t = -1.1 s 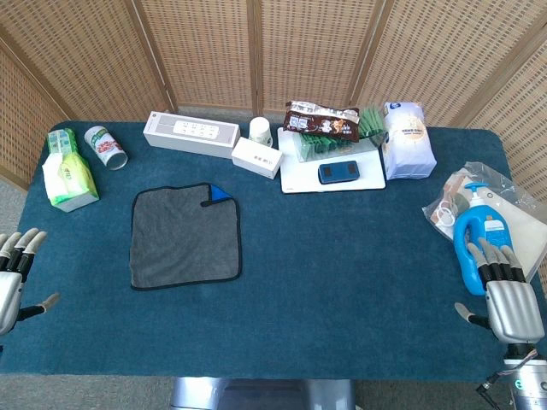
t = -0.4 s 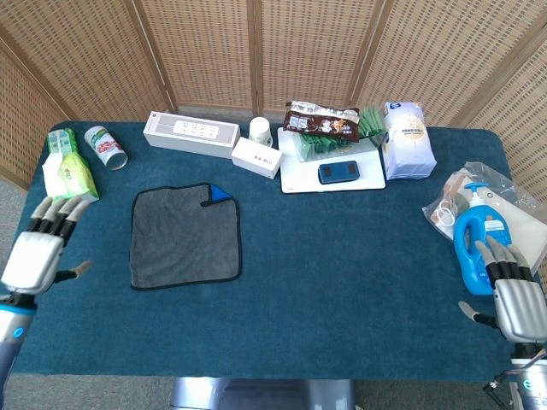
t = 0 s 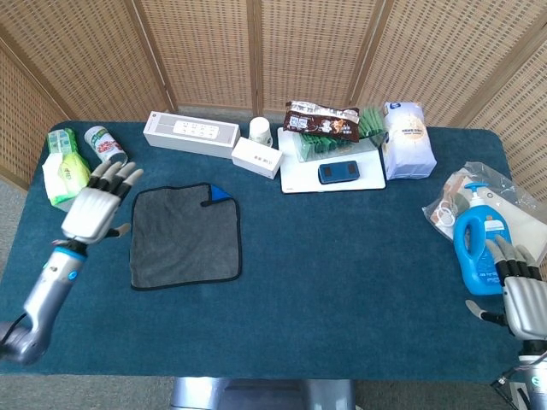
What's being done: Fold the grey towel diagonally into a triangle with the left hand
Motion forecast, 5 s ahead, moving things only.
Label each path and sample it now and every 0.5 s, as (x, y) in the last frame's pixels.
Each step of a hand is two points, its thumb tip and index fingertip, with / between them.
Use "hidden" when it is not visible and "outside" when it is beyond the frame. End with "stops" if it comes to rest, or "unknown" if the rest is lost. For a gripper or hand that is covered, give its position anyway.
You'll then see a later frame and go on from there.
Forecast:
grey and blue towel: (185, 237) (185, 237) (185, 237) (185, 237) (185, 237) (185, 237) (185, 237) (185, 237) (184, 239) (181, 243) (175, 246)
left robot hand: (129, 225)/(142, 171) (169, 210)/(189, 161) (190, 210)/(210, 167) (199, 211)/(218, 166) (204, 210)/(220, 161) (206, 205)/(222, 159) (207, 200)/(223, 154) (205, 198)/(221, 151) (195, 205)/(214, 156) (171, 225)/(191, 174) (143, 252)/(161, 197)
right robot hand: (467, 301)/(486, 240) (474, 297)/(496, 237) (479, 295)/(503, 235) (480, 294)/(505, 235) (480, 294)/(505, 235) (479, 295)/(504, 235) (477, 296)/(500, 237) (476, 296)/(498, 237) (474, 297)/(495, 238) (469, 299)/(488, 240) (468, 300)/(485, 240)

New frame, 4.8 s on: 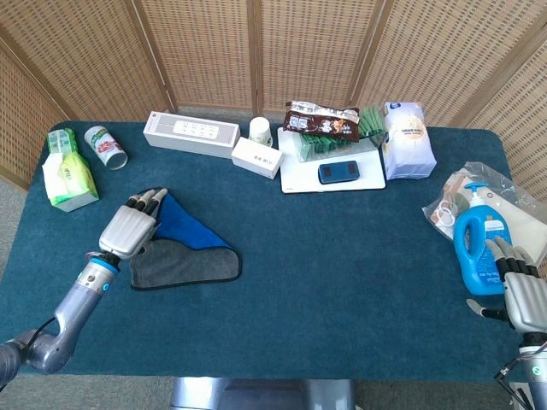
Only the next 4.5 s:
left robot hand: (147, 245)/(166, 190) (137, 261)/(154, 208) (130, 274)/(143, 222) (127, 284)/(143, 232) (121, 287)/(135, 236) (118, 290)/(131, 239) (120, 294)/(135, 244) (115, 295)/(134, 246) (95, 286)/(100, 231) (83, 281)/(80, 222)
right robot hand: (468, 300)/(485, 240) (468, 300)/(485, 240) (468, 300)/(485, 240) (467, 300)/(485, 240) (466, 300)/(484, 241) (466, 301)/(483, 241) (466, 301)/(483, 241) (464, 301)/(481, 241) (460, 301)/(476, 241) (458, 302)/(473, 241)

